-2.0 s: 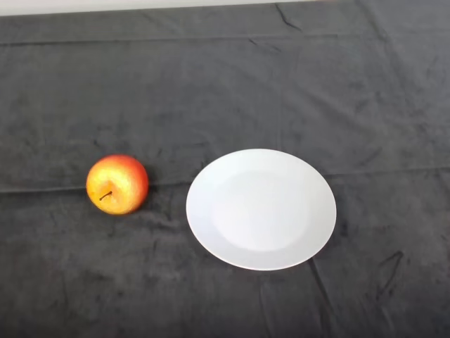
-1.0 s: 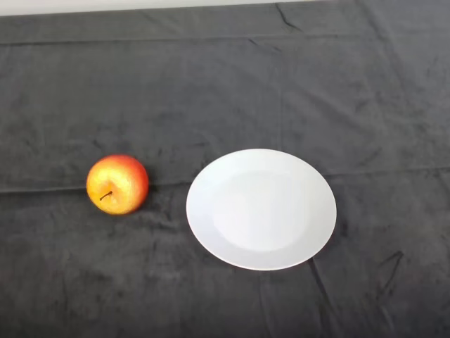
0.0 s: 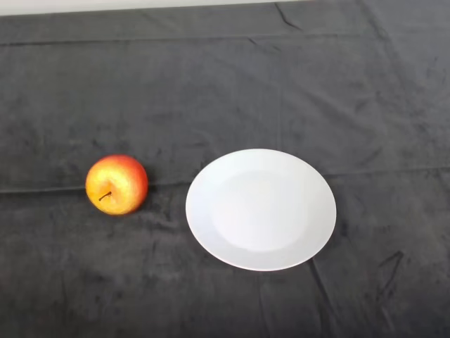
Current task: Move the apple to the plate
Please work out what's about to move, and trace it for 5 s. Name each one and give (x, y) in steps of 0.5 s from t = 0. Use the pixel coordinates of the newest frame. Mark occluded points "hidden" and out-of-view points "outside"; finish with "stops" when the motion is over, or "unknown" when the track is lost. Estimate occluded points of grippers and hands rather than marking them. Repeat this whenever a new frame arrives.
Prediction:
red-yellow apple: (117, 184) (117, 184) (117, 184) (117, 184) (117, 184) (117, 184) (117, 184) (124, 188) (146, 163) (185, 173) (223, 200)
robot's left hand: outside outside outside (56, 124) (95, 145) (115, 157) (123, 171) (145, 188) (167, 161) (207, 178) (244, 205)

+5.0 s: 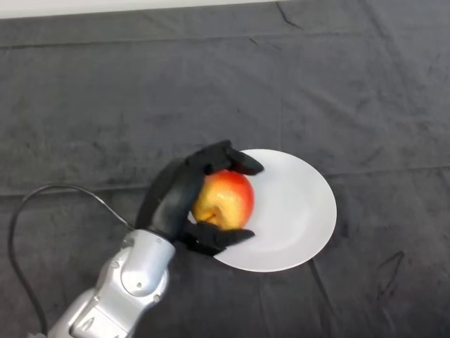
red-yellow apple: (223, 200) (246, 221) (252, 214) (263, 175) (250, 170) (219, 187) (227, 209) (239, 215) (245, 215) stops
robot's left hand: (244, 205) (266, 225) (258, 205) (219, 192) (117, 118) (0, 64) outside outside outside stops

